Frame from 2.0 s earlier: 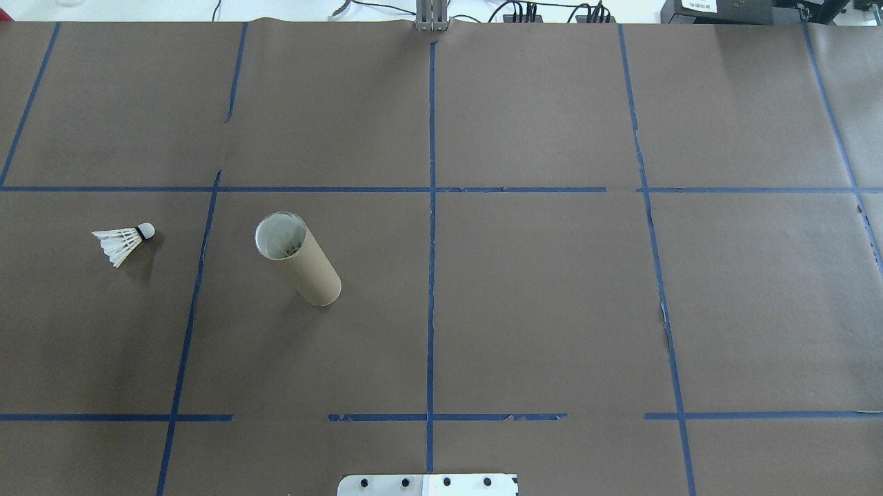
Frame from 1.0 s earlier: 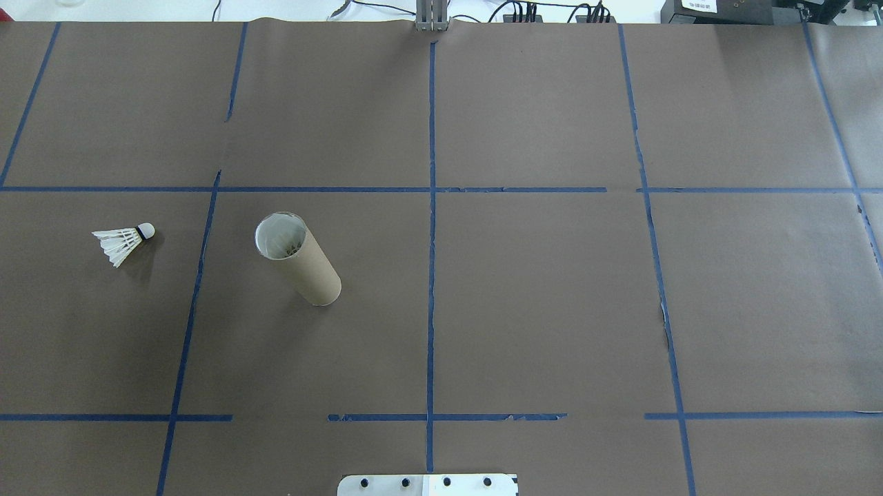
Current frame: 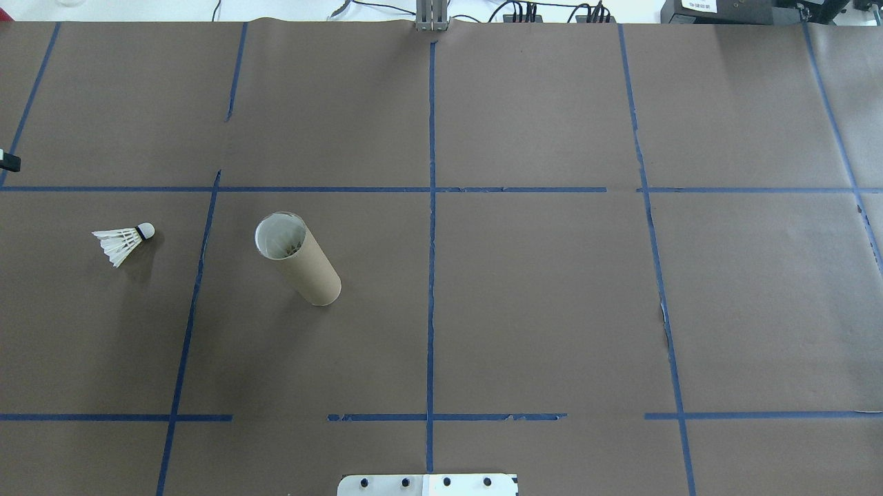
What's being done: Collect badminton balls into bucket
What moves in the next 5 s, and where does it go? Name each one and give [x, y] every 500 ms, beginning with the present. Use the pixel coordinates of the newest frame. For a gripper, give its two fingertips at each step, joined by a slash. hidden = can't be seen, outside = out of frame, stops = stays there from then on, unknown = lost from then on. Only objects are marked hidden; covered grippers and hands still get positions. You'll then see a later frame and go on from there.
white feather shuttlecock: [123, 242] [123, 242] [123, 242] [123, 242] [123, 242] [123, 242] [124, 244] [124, 246] [120, 258] [141, 218] [136, 182]
black robot gripper: [19, 164]/[0, 180] [70, 198]/[30, 218] [69, 218]/[35, 244] [105, 225]/[76, 258] [135, 216]/[105, 251] [135, 222]/[106, 252] [127, 235]/[110, 247] [123, 242]/[113, 246] [120, 251]/[110, 254] [142, 209]/[131, 213] [137, 174]/[127, 178]

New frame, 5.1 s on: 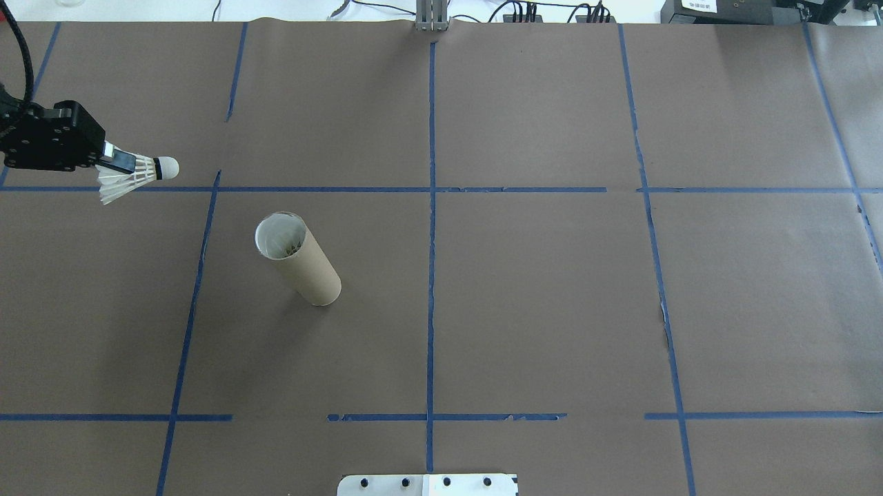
white feather shuttlecock: [134, 172] [127, 155] [159, 157] [199, 189] [226, 218] hidden hidden hidden hidden hidden hidden
black robot gripper: [134, 164]/[124, 168] [130, 145]/[120, 150] [168, 147]/[157, 152] [213, 180]/[202, 185] [239, 210]/[229, 214] [255, 220]/[246, 224] [268, 222]/[258, 226] [276, 224]/[266, 228] [281, 227]/[272, 231] [287, 229]/[272, 236] [292, 221]/[265, 236]

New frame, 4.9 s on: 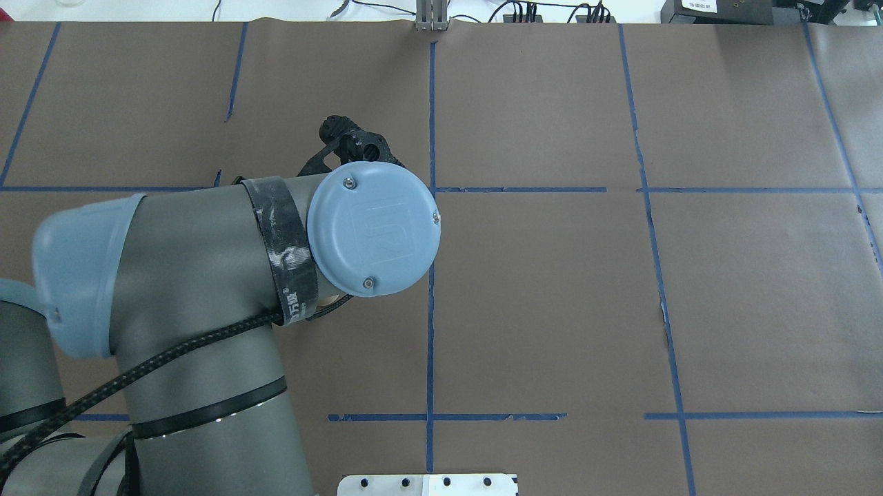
black robot gripper: [292, 226]/[268, 240] [284, 187]/[253, 202] [249, 114]/[217, 128] [183, 56]/[154, 70] [100, 46]/[79, 60] [11, 44]/[0, 58] outside outside outside outside outside

